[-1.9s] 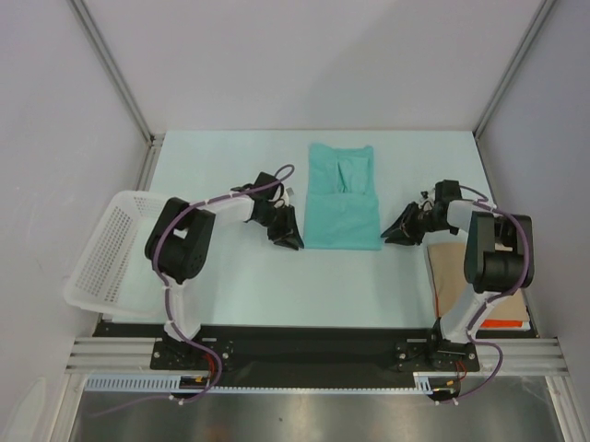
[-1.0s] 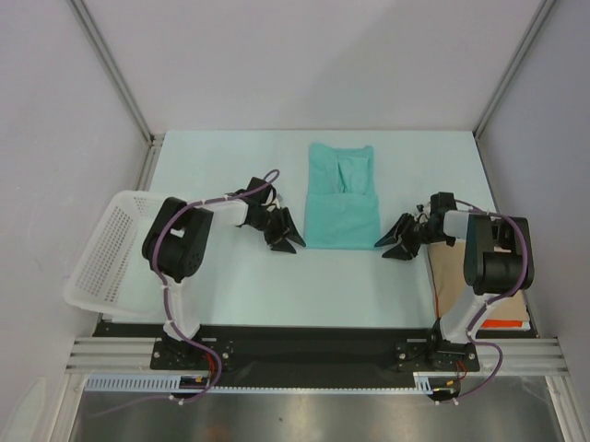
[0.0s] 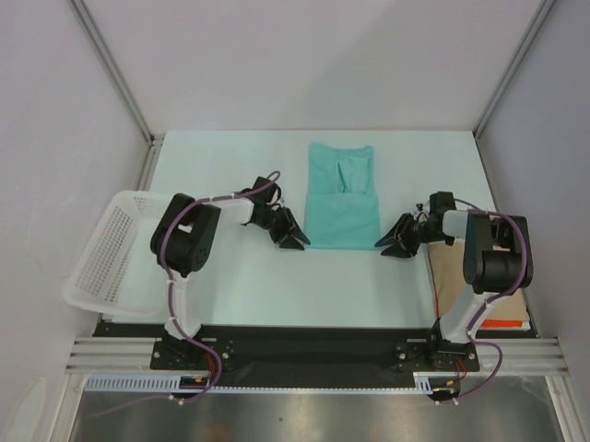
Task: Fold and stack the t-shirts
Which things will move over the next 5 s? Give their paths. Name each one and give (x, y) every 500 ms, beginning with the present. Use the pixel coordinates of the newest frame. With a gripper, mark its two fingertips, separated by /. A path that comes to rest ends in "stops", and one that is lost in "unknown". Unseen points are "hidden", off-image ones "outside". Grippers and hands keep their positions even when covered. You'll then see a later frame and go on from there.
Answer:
teal t-shirt: (342, 198) (342, 198) (336, 215) (326, 242) (324, 234) (324, 222) (325, 216) (325, 213) (326, 210) stops
robot's left gripper: (304, 249)/(309, 244) (306, 246)/(308, 245) (300, 254)/(300, 254) (282, 299)/(282, 299) (283, 269)/(283, 269) (284, 214)/(284, 214) (288, 193)/(288, 193) (290, 188)/(290, 188) (293, 183)/(294, 182) (278, 176)/(287, 171) (315, 217)/(315, 217)
robot's right gripper: (376, 245)/(382, 252) (376, 243)/(381, 250) (373, 253)/(373, 253) (372, 287)/(372, 287) (370, 269)/(370, 269) (366, 219)/(366, 219) (365, 195)/(365, 195) (363, 187)/(363, 187) (363, 184)/(363, 184) (368, 175)/(377, 184) (328, 207)/(328, 207)

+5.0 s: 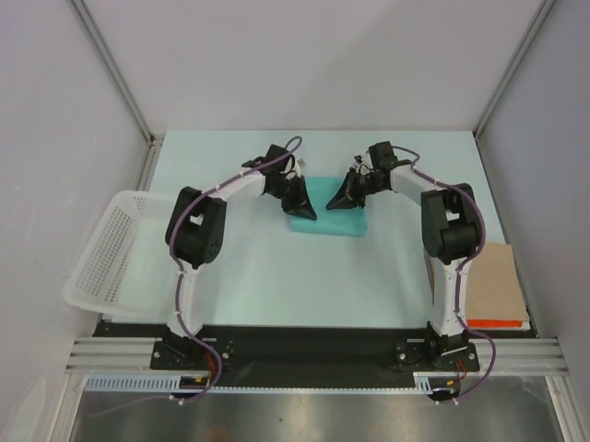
robot's left gripper: (315, 218)/(315, 217) (296, 230)/(297, 230) (308, 219)/(308, 219) (307, 205)/(310, 204) (302, 190)/(304, 188) (300, 190)/(303, 186) (297, 213)/(299, 210) (298, 203)/(301, 201) (295, 214)/(298, 212) (289, 212)/(293, 210) (280, 237)/(285, 235)
robot's right gripper: (328, 207)/(328, 207) (338, 219)/(338, 219) (332, 226)/(332, 226) (352, 211)/(352, 211) (344, 190)/(344, 190) (355, 173)/(355, 173) (346, 203)/(346, 204) (331, 207)/(331, 207) (348, 216)/(354, 221) (352, 185)/(374, 191) (353, 183)/(369, 185)

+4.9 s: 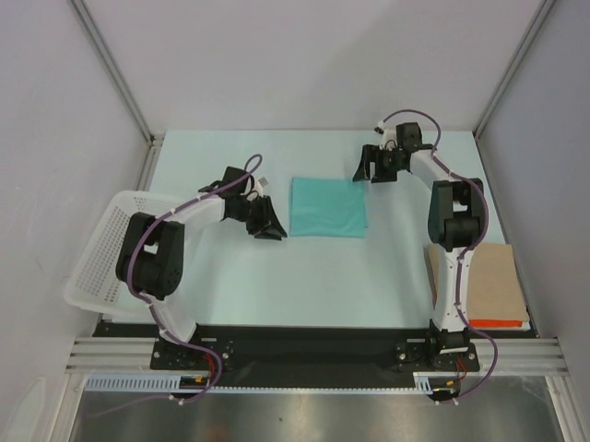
teal t-shirt: (328, 207) (328, 207) (324, 210) (319, 215) (322, 219) (346, 221) stops
robot's left gripper: (282, 238)/(286, 235) (279, 235)/(284, 233) (279, 236)/(283, 234) (275, 239)/(280, 236) (274, 244)/(278, 241) (264, 257)/(269, 254) (258, 263)/(264, 260) (302, 250)/(320, 256) (363, 256)/(371, 274) (375, 260)/(377, 273) (380, 262)/(380, 262)
robot's right gripper: (354, 180)/(371, 181) (347, 187)/(360, 188) (345, 189)/(354, 191) (342, 195)/(342, 195) (355, 203)/(355, 203) (381, 204)/(381, 204) (382, 205)/(382, 205) (365, 195)/(376, 204) (425, 185)/(441, 199) stops

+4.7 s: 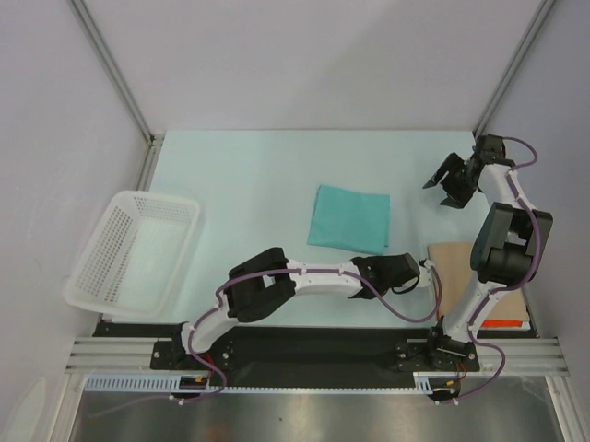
robot's left gripper: (379, 260)/(380, 269) (378, 257)/(378, 257) (378, 240)/(379, 243) (374, 242)/(380, 263) (376, 245)/(378, 253) (375, 247)/(375, 247) (369, 231)/(369, 231) (367, 227)/(367, 227) (365, 227)/(365, 227) (358, 227)/(362, 235) (304, 202)/(322, 214)
robot's right gripper: (425, 187)/(441, 202) (416, 186)/(436, 205) (403, 192)/(419, 212) (414, 194)/(429, 216) (415, 190)/(430, 212) (405, 194)/(420, 215) (389, 200)/(402, 220) (370, 203)/(381, 222) (363, 201)/(370, 216) (364, 208)/(364, 208) (376, 209)/(376, 209)

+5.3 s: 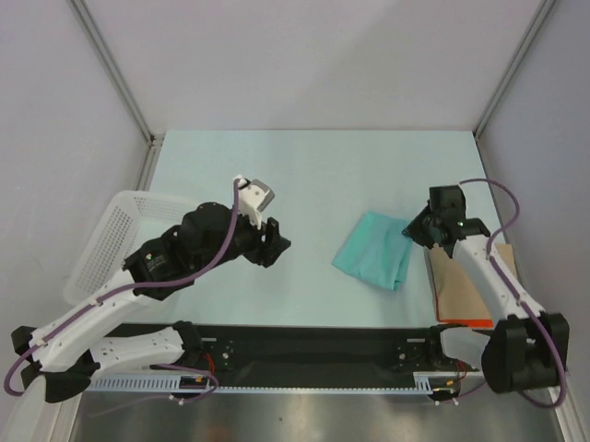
teal t-shirt: (375, 250) (415, 257) (435, 229) (456, 226) (465, 232) (463, 236) (467, 218) (463, 221) (466, 227) (466, 248) (469, 258)
robot's left gripper: (273, 229)/(291, 241) (278, 246)/(292, 259) stops
robot's right gripper: (407, 232)/(407, 232) (443, 234)/(443, 234) (458, 205)/(458, 205) (484, 203)/(484, 203) (496, 212)/(496, 212) (490, 216)/(490, 216) (493, 197)/(493, 197) (485, 200)/(485, 200) (498, 213)/(498, 213) (500, 242)/(500, 242) (501, 270)/(501, 270)

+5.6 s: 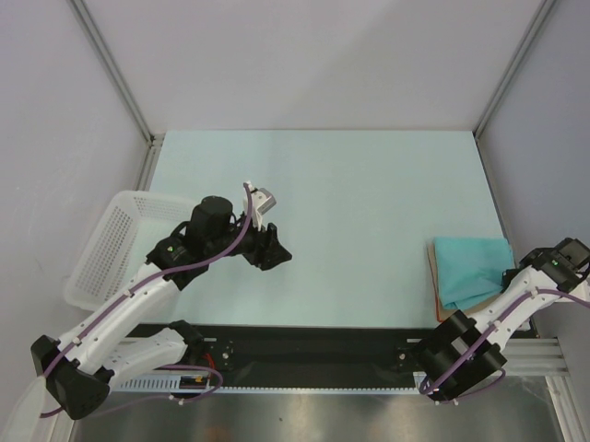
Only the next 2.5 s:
robot's right gripper: (504, 291)/(504, 291) (508, 296)/(508, 301) (517, 281)/(523, 304) (485, 248)/(495, 261) (441, 247)/(441, 247) (419, 197)/(419, 197)

